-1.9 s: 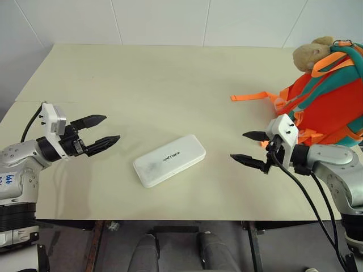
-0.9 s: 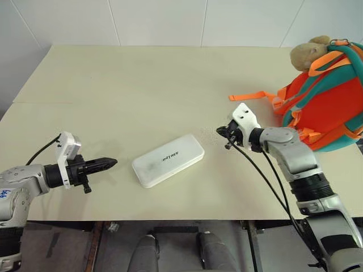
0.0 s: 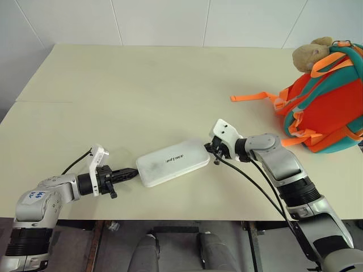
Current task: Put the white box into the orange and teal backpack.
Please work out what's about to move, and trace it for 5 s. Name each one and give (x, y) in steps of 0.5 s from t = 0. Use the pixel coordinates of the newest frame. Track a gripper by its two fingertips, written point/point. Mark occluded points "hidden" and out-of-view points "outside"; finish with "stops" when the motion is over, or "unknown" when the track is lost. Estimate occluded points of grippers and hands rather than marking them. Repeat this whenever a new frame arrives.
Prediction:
white box: (173, 163) (182, 170) (190, 175) (190, 175) (190, 175) (190, 174) (188, 173) (187, 172) (186, 171) (183, 169) (185, 148)
left gripper: (138, 171)/(139, 172) (147, 169)/(147, 171) (153, 168)/(153, 171) (146, 165)/(149, 166) (139, 161)/(144, 161) (137, 160)/(146, 157) (146, 164)/(155, 159) (155, 167)/(164, 161) (160, 171)/(169, 165) (159, 169)/(165, 165) (159, 151)/(164, 146)
right gripper: (205, 145)/(204, 147) (216, 158)/(216, 160) (226, 168)/(225, 172) (233, 161)/(230, 171) (240, 153)/(235, 171) (243, 149)/(237, 172) (238, 149)/(231, 171) (232, 148)/(226, 170) (233, 145)/(225, 166) (254, 133)/(239, 150) (278, 115)/(263, 124)

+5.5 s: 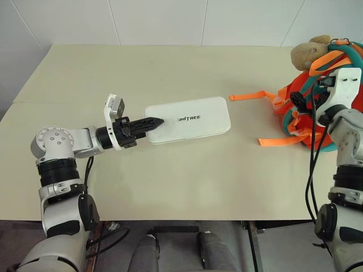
white box: (188, 120) (173, 111) (138, 95) (126, 87) (120, 81) (114, 64) (141, 89) (161, 99) hidden hidden hidden
orange and teal backpack: (328, 99) (322, 95) (274, 90) (225, 100) (222, 109) (225, 115) (226, 116) (224, 115) (220, 116) stops
tan plush toy zipper pull: (310, 56) (304, 51) (241, 45) (182, 69) (182, 92) (188, 108) (190, 109) (187, 109) (182, 117) (183, 114) (184, 113)
left gripper: (160, 127)/(164, 121) (149, 119)/(152, 113) (119, 103)/(122, 96) (109, 97)/(111, 90) (99, 93)/(101, 86) (85, 81)/(87, 74) (110, 99)/(113, 93) (140, 101)/(143, 99) (168, 110)/(167, 117) (165, 106)/(167, 127) (174, 104)/(177, 133)
right gripper: (304, 95)/(292, 95) (289, 83)/(282, 82) (230, 69)/(225, 66) (196, 95)/(190, 95) (208, 121)/(203, 124) (222, 140)/(217, 144) (223, 142)/(218, 146) (222, 141)/(216, 145) (219, 143)/(214, 147) (217, 144)/(211, 148) (214, 142)/(209, 146)

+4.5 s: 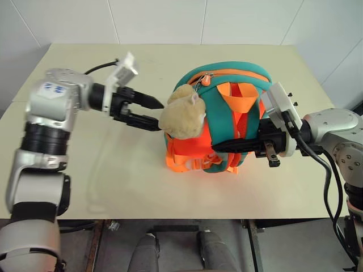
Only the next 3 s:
tan plush toy zipper pull: (183, 114) (184, 113) (189, 115) (173, 123) (157, 130) (151, 135) (150, 131)
left gripper: (164, 107)/(167, 127) (174, 104)/(176, 134) (187, 114)/(191, 125) (168, 122)/(172, 129) (150, 129)/(153, 134) (142, 134)/(146, 138) (136, 125)/(144, 131)
right gripper: (217, 144)/(212, 148) (214, 142)/(209, 146) (212, 141)/(207, 144) (210, 145)/(205, 148) (208, 149)/(203, 152) (217, 146)/(212, 154) (242, 137)/(236, 154)

